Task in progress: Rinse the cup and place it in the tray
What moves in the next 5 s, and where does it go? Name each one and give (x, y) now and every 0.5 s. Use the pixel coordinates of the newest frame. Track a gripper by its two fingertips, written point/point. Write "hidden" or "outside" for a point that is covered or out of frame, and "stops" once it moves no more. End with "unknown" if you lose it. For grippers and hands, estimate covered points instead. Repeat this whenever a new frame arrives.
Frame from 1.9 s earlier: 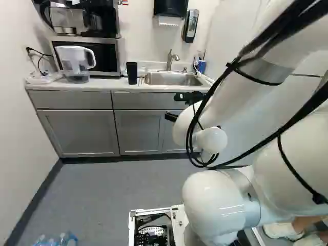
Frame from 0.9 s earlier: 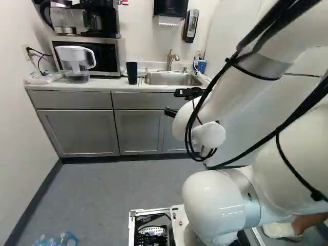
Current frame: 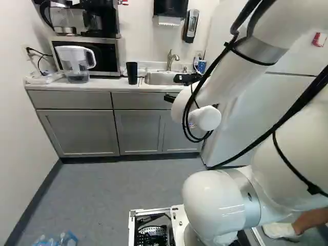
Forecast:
black robot gripper: (166, 96)/(194, 96) (166, 90)/(194, 90) (166, 84)/(194, 84) (166, 78)/(193, 78) (166, 74)/(193, 74) (165, 70)/(193, 70) (165, 66)/(193, 66) (165, 62)/(193, 62) (165, 57)/(193, 57) (165, 52)/(193, 52) (165, 47)/(193, 47)

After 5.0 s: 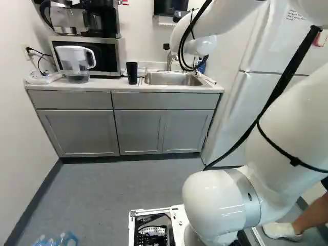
dark plastic cup: (132, 73) (132, 73) (130, 74) (125, 76) (124, 78) (127, 80) (129, 82) (130, 83) stops
metal faucet handle: (170, 53) (170, 53) (169, 54) (168, 54) (171, 55) (178, 56) (185, 56) (189, 57) (191, 58) stops

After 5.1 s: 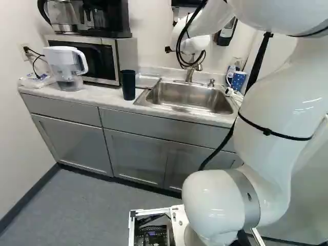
black robot gripper: (167, 50)/(192, 51) (169, 53)/(192, 54) (171, 54)/(193, 56) (172, 52)/(194, 54) (172, 49)/(194, 50) (173, 49)/(196, 50) (176, 49)/(200, 51) (182, 52)/(206, 54) (186, 59)/(210, 61) (186, 69)/(211, 71) (185, 81)/(210, 83)

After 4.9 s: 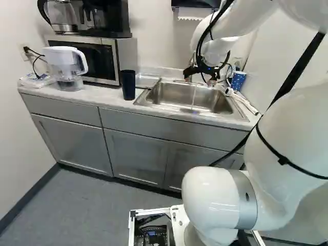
black robot gripper: (186, 79)/(210, 81) (184, 87)/(209, 91) (176, 88)/(200, 90) (167, 89)/(192, 89) (159, 89)/(183, 89) (151, 90)/(175, 88) (142, 90)/(167, 88) (133, 90)/(158, 87) (125, 88)/(151, 86) (120, 84)/(146, 82) (117, 80)/(144, 79)

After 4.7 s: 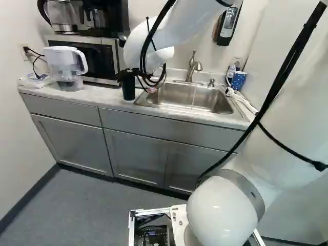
dark plastic cup: (128, 85) (128, 85) (128, 85) (128, 85) (128, 85) (128, 85) (128, 85) (130, 84) (131, 83) (140, 76) (149, 75)
black robot gripper: (118, 82)/(145, 80) (116, 79)/(143, 78) (114, 75)/(141, 75) (115, 78)/(142, 77) (116, 80)/(143, 80) (116, 83)/(143, 83) (117, 85)/(141, 85) (121, 84)/(140, 84) (125, 84)/(138, 84) (133, 76)/(148, 76) (142, 75)/(156, 76)

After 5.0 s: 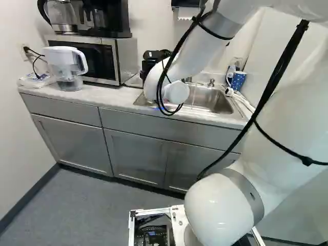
dark plastic cup: (149, 75) (157, 75) (166, 75) (174, 76) (182, 79) (187, 83) hidden hidden hidden hidden hidden
black robot gripper: (142, 75)/(156, 76) (150, 75)/(165, 76) (158, 75)/(173, 76) (167, 75)/(181, 76) (174, 78)/(189, 80) (181, 84)/(196, 86) (186, 87)/(200, 89) (187, 87)/(202, 89) stops

